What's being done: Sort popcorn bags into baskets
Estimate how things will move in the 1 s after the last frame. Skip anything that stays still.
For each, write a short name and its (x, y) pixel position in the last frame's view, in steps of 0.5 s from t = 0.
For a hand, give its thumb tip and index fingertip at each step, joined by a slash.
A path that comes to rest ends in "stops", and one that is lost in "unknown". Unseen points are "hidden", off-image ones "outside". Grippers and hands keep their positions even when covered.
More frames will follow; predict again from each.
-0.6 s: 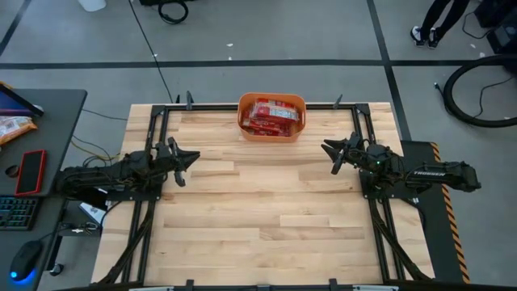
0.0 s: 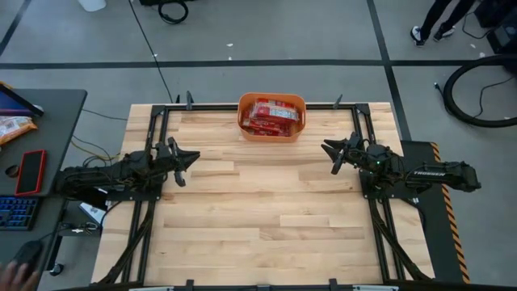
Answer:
human hand: (2, 270)/(14, 262) (7, 266)/(23, 243) (6, 268)/(22, 245)

